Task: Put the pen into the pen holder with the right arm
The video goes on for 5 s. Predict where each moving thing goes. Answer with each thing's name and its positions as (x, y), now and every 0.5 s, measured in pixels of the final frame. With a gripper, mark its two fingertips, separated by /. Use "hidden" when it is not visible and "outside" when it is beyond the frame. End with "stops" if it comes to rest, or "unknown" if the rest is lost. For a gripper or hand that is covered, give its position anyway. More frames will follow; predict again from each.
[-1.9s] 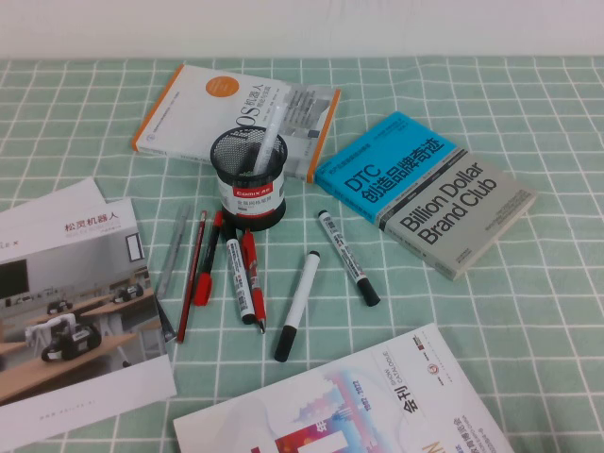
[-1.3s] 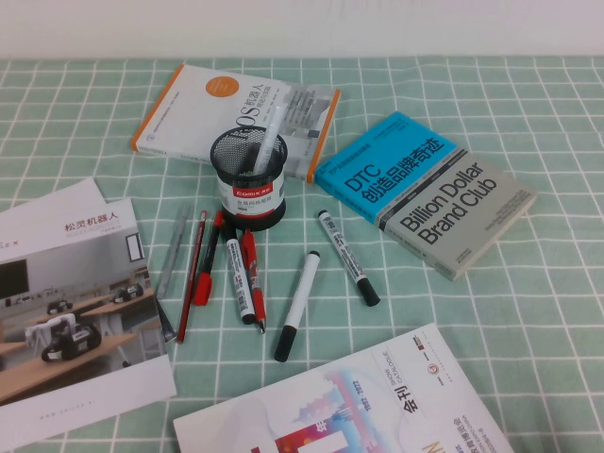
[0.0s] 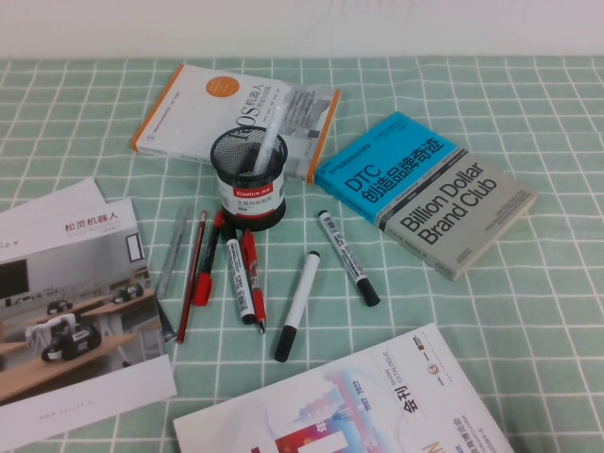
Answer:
white marker with black cap and printed label: (348, 258) (348, 258) (348, 258) (348, 258) (348, 258) (350, 257) (353, 215) (355, 110) (309, 64) (253, 77) (243, 110)
robot's right gripper: outside outside (558, 291)/(558, 291) (370, 248)/(385, 244) (336, 256)/(357, 246) (342, 270)/(362, 257) (352, 268)/(361, 263) (360, 151)/(371, 145) (308, 73)/(321, 68) (244, 93)/(256, 88) (238, 118)/(249, 114)

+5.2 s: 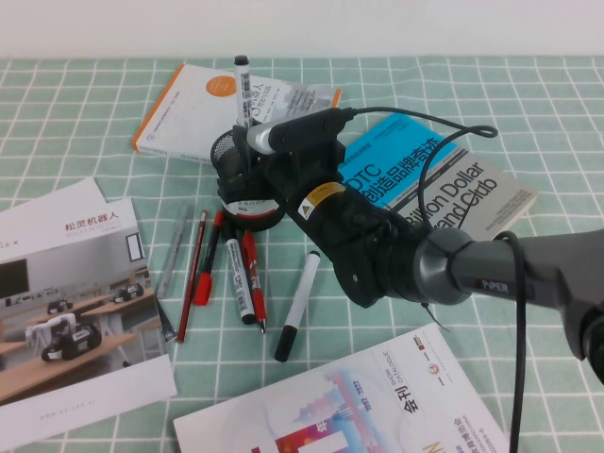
white marker with black cap and printed label: (246, 126) (245, 160) (241, 161) (237, 161) stops
robot's right gripper: (241, 133)/(251, 130) (232, 142)/(263, 134) (263, 88)/(265, 87) (481, 211)/(481, 211) outside outside outside outside outside stops

